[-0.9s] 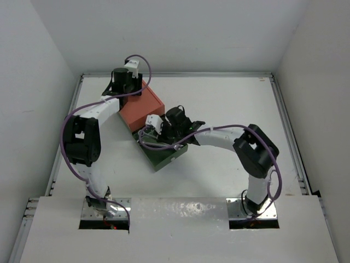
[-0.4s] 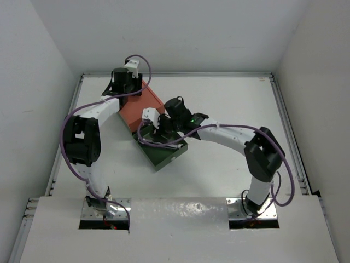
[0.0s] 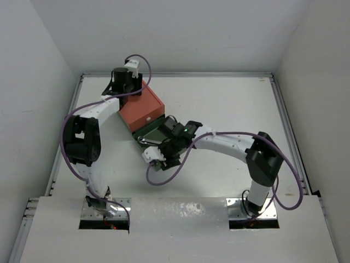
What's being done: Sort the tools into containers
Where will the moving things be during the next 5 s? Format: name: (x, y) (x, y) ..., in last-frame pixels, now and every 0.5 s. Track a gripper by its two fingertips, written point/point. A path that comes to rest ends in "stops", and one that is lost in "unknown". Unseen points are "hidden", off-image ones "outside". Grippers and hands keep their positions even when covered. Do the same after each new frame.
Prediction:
green drawer: (160, 142) (159, 141) (159, 140) (155, 135) (152, 130) (147, 124) (144, 120) (139, 113) stops
robot's left gripper: (132, 86)/(139, 88) (132, 86)/(139, 88) (131, 86)/(139, 88) (131, 86)/(138, 87) (131, 86)/(138, 87) (131, 85)/(138, 87) (131, 85)/(138, 86) (131, 85)/(138, 86) (131, 84)/(138, 86) (130, 84)/(137, 85) (65, 100)/(79, 96)
robot's right gripper: (166, 167)/(161, 157) (167, 160)/(164, 155) (166, 159)/(166, 159) (165, 155)/(165, 155) (159, 146)/(159, 146) (152, 131)/(150, 119) (151, 143)/(151, 143) (145, 128)/(145, 128) (153, 126)/(153, 126) (220, 106)/(238, 103) (239, 124)/(257, 127)

